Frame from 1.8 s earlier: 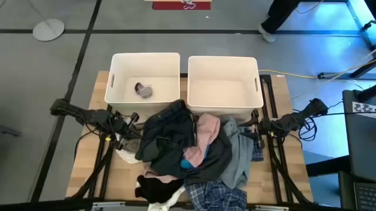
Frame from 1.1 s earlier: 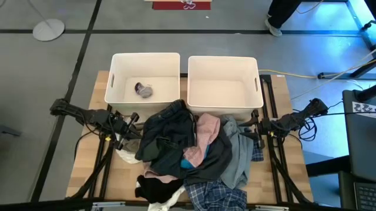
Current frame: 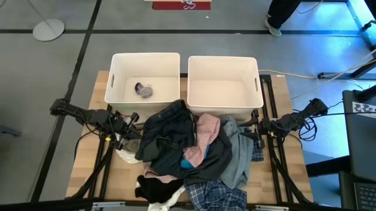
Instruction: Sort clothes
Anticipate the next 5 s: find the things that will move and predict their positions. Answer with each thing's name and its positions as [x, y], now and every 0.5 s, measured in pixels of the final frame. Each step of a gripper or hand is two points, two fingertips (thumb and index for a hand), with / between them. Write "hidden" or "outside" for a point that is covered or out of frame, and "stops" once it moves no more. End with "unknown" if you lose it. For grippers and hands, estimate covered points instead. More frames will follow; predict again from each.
robot's left gripper: [144, 138]/[144, 138] [144, 138]/[144, 138] [144, 136]/[144, 136] [133, 128]/[133, 128] [138, 111]/[138, 111] [160, 112]/[160, 112] [172, 113]/[172, 116] [171, 104]/[172, 118] [169, 134]/[170, 147] [164, 135]/[168, 147] [170, 147]/[172, 158]
robot's right gripper: [240, 133]/[239, 126] [240, 133]/[239, 126] [241, 131]/[240, 124] [247, 130]/[245, 123] [251, 124]/[250, 116] [255, 129]/[253, 121] [265, 126]/[263, 117] [270, 125]/[268, 116] [266, 127]/[264, 118] stops

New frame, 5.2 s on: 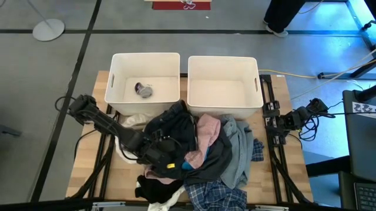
dark green garment: [169, 139] [169, 139] [168, 136] [167, 133] [167, 130] [167, 116] [163, 100] [150, 82] [134, 60] [141, 51] [148, 71]
robot's left gripper: [170, 147]/[173, 159] [174, 143]/[177, 152] [176, 144]/[176, 147] [174, 142]/[174, 144] [170, 131]/[170, 133] [168, 115]/[169, 117] [155, 91]/[156, 92] [134, 59]/[135, 60] [113, 22]/[115, 23] [121, 11]/[124, 12] [141, 58]/[142, 59]
robot's right gripper: [265, 126]/[264, 117] [262, 123]/[260, 115] [259, 121]/[258, 113] [259, 120]/[258, 111] [259, 118]/[259, 110] [260, 118]/[259, 109] [261, 115]/[260, 107] [261, 115]/[260, 107] [259, 114]/[258, 106] [255, 115]/[255, 107] [254, 115]/[254, 107]

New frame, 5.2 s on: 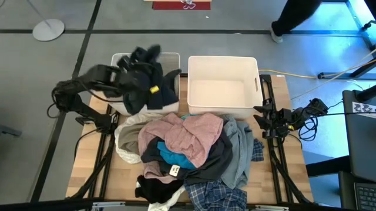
dark green garment: [151, 83] [156, 94] [154, 93] [151, 90] stops
robot's left gripper: [147, 71]/[148, 73] [158, 94]/[158, 95] [160, 83]/[162, 84] [150, 71]/[152, 72] [152, 87]/[153, 88] [147, 76]/[153, 82] [157, 75]/[162, 81] [164, 106]/[167, 115] [174, 141]/[175, 151] [184, 143]/[185, 152] [189, 146]/[189, 155]

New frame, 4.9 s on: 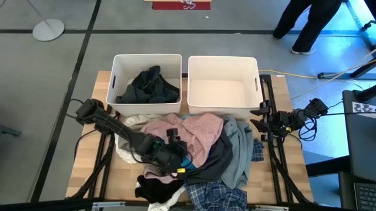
pink garment: [181, 139] [181, 139] [181, 138] [180, 136] [179, 134] [180, 137] [180, 139] [180, 140] [180, 140] [180, 138] [179, 131]
bright blue garment: [180, 154] [181, 154] [182, 152] [183, 148] [183, 145] [183, 155] stops
robot's left gripper: [187, 143]/[188, 152] [192, 144]/[193, 152] [193, 140]/[193, 143] [191, 140]/[191, 140] [184, 130]/[184, 130] [184, 128]/[185, 134] [182, 135]/[183, 144] [181, 137]/[182, 147] [186, 144]/[185, 152] [185, 144]/[185, 144] [180, 108]/[180, 108]

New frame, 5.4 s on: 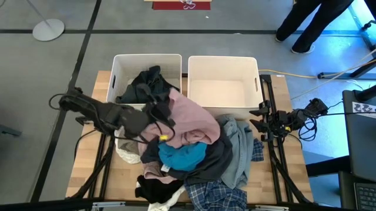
pink garment: [179, 126] [165, 112] [151, 98] [158, 102] [161, 108] stops
bright blue garment: [182, 155] [170, 174] [159, 194] [156, 198] stops
black garment with white tag: [194, 156] [188, 156] [182, 155] stops
human hand: outside outside outside outside [331, 5]/[333, 8] [346, 16]/[348, 19] [356, 15]/[359, 18] [365, 11]/[368, 14] outside outside outside
robot's left gripper: [172, 88]/[172, 88] [131, 41]/[131, 41] [123, 19]/[123, 19] [145, 34]/[145, 35] [146, 53]/[152, 58] [160, 97]/[162, 104] [157, 133]/[159, 140] [157, 134]/[159, 139] [155, 128]/[157, 136] [155, 125]/[157, 133] [159, 125]/[159, 125]

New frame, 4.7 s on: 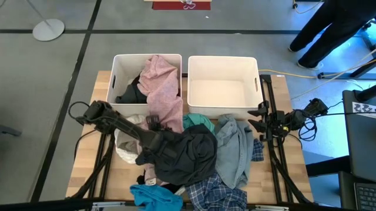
pink garment: [161, 109] [161, 109] [154, 101] [148, 92] [142, 85] [145, 88] [151, 94] stops
black garment with white tag: [180, 155] [180, 155] [178, 153] [176, 150] stops
robot's left gripper: [157, 125]/[158, 129] [162, 121]/[162, 121] [152, 85]/[153, 85] [118, 49]/[119, 50] [113, 25]/[113, 25] [135, 31]/[136, 31] [147, 58]/[149, 59] [139, 59]/[147, 65] [146, 90]/[152, 98] [150, 119]/[155, 128] [152, 113]/[158, 121]

